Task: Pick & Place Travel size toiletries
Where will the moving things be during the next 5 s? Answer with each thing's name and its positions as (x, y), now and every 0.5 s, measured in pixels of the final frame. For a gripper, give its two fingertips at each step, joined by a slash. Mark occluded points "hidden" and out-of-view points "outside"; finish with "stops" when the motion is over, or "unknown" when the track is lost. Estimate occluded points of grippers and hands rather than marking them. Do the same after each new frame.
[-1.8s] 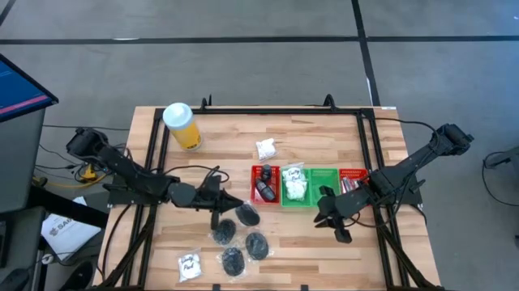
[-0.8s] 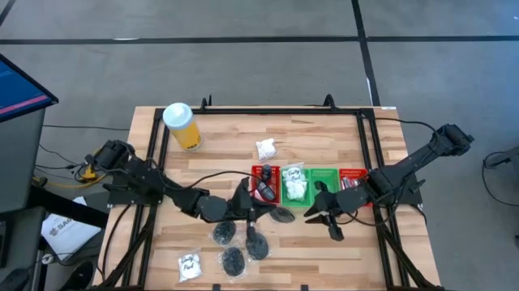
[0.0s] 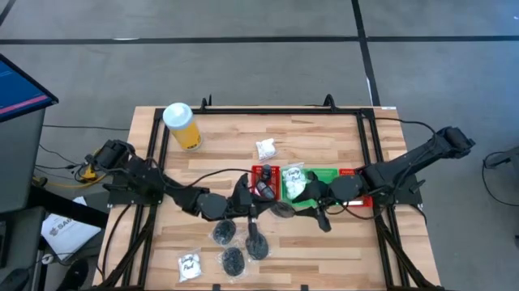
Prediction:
dark oval sponge in clear wrapper: (282, 209) (288, 208) (287, 211) (293, 206) (307, 194) (321, 184) (327, 181) (327, 182) (327, 182) (325, 184) (323, 185)
robot's right gripper: (293, 214)/(291, 204) (290, 215)/(289, 207) (291, 213)/(291, 212) (295, 209)/(295, 208) (316, 193)/(316, 192) (328, 184)/(329, 183) (331, 180)/(331, 180) (331, 185)/(331, 184) (329, 184)/(329, 183) (328, 184)/(329, 183) (325, 186)/(326, 185)

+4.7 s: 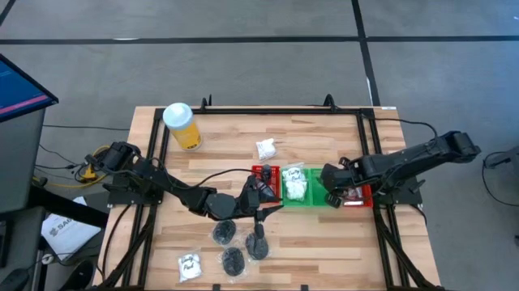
robot's left gripper: (283, 200)/(284, 205) (283, 200)/(284, 206) (283, 200)/(284, 206) (282, 206)/(283, 211) (274, 224)/(274, 229) (256, 239)/(256, 243) (246, 231)/(248, 234) (246, 232)/(247, 235) (249, 237)/(250, 239) (251, 233)/(252, 235) (246, 239)/(247, 242)
robot's right gripper: (328, 185)/(328, 184) (325, 186)/(326, 184) (326, 183)/(328, 177) (321, 188)/(324, 179) (311, 212)/(311, 202) (312, 220)/(311, 211) stops

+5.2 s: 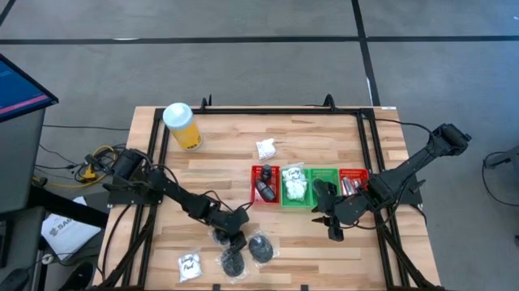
dark oval sponge in clear wrapper: (261, 249) (259, 249) (262, 248) (264, 245) (264, 242) (269, 241) (282, 245) (287, 243) (288, 241) (290, 243) (297, 237)
robot's left gripper: (244, 242)/(246, 245) (242, 248)/(242, 249) (246, 248)/(246, 248) (253, 239)/(253, 239) (263, 243)/(263, 243) (269, 245)/(269, 245) (281, 251)/(281, 251) (285, 250)/(285, 250) (284, 250)/(284, 250) (284, 249)/(284, 249) (281, 238)/(280, 240)
robot's right gripper: (312, 220)/(312, 213) (312, 220)/(312, 213) (312, 220)/(312, 213) (312, 220)/(311, 213) (304, 225)/(303, 217) (300, 229)/(298, 220) (298, 232)/(291, 218) (291, 242)/(282, 228) (291, 246)/(286, 239) (290, 244)/(289, 243) (299, 238)/(298, 236)

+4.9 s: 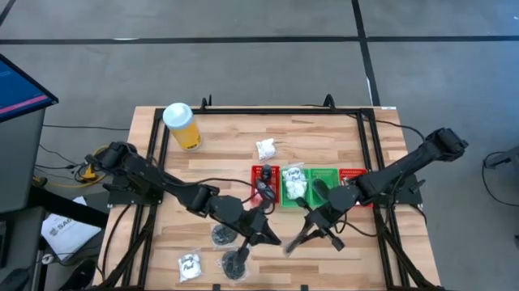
dark oval sponge in clear wrapper: (295, 242) (306, 221) (317, 200) (327, 183) (329, 184) (332, 185) (332, 186) (330, 185) (326, 183) (323, 186) (323, 187)
robot's left gripper: (282, 243)/(282, 244) (279, 236)/(279, 237) (278, 236)/(277, 236) (276, 233)/(276, 233) (276, 233)/(276, 233) (276, 233)/(276, 233) (276, 233)/(276, 233) (276, 233)/(276, 233) (276, 233)/(276, 233) (275, 235)/(275, 235) (254, 245)/(254, 247)
robot's right gripper: (298, 243)/(297, 241) (305, 215)/(305, 214) (320, 193)/(320, 192) (327, 180)/(328, 179) (332, 178)/(333, 177) (334, 178)/(335, 176) (335, 178)/(337, 175) (335, 180)/(338, 175) (330, 189)/(334, 179) (324, 197)/(326, 187) (321, 209)/(322, 200)

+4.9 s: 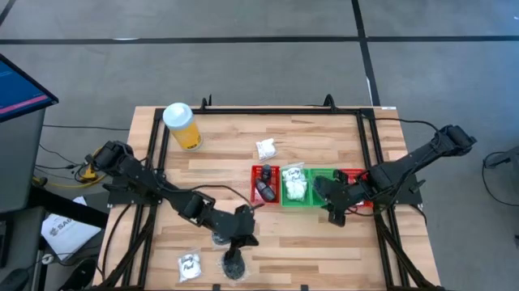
dark oval sponge in clear wrapper: (224, 234) (224, 234) (224, 234) (225, 234) (225, 234) (225, 235) (227, 237) (234, 238) (248, 230) (264, 211) (271, 202)
robot's left gripper: (259, 244)/(259, 245) (239, 237)/(240, 243) (234, 227)/(236, 234) (235, 223)/(237, 230) (231, 224)/(233, 230) (230, 225)/(231, 230) (231, 229)/(231, 229) (239, 230)/(239, 230) (257, 228)/(257, 228) (271, 205)/(271, 205) (276, 191)/(276, 191)
robot's right gripper: (321, 207)/(323, 197) (320, 213)/(320, 203) (318, 214)/(319, 204) (318, 214)/(319, 204) (318, 214)/(319, 204) (318, 214)/(319, 204) (318, 214)/(318, 205) (318, 214)/(318, 205) (313, 216)/(313, 207) (304, 216)/(303, 207) (291, 209)/(291, 201)

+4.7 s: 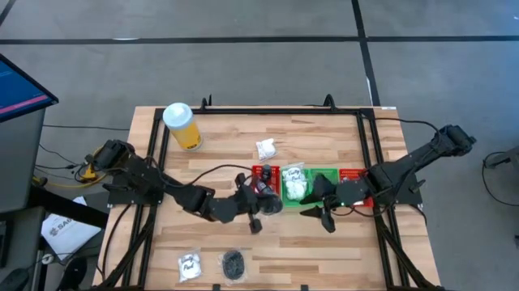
dark oval sponge in clear wrapper: (270, 204) (271, 201) (272, 199) (272, 199) (277, 198) (297, 191) (319, 183) (327, 183) (326, 187) stops
robot's right gripper: (300, 213)/(299, 204) (285, 208)/(286, 199) (278, 207)/(279, 199) (278, 205)/(278, 204) (281, 202)/(281, 201) (302, 194)/(303, 193) (326, 181)/(327, 180) (338, 179)/(339, 178) (337, 181)/(339, 180) (333, 183)/(334, 181) (327, 190)/(331, 183)

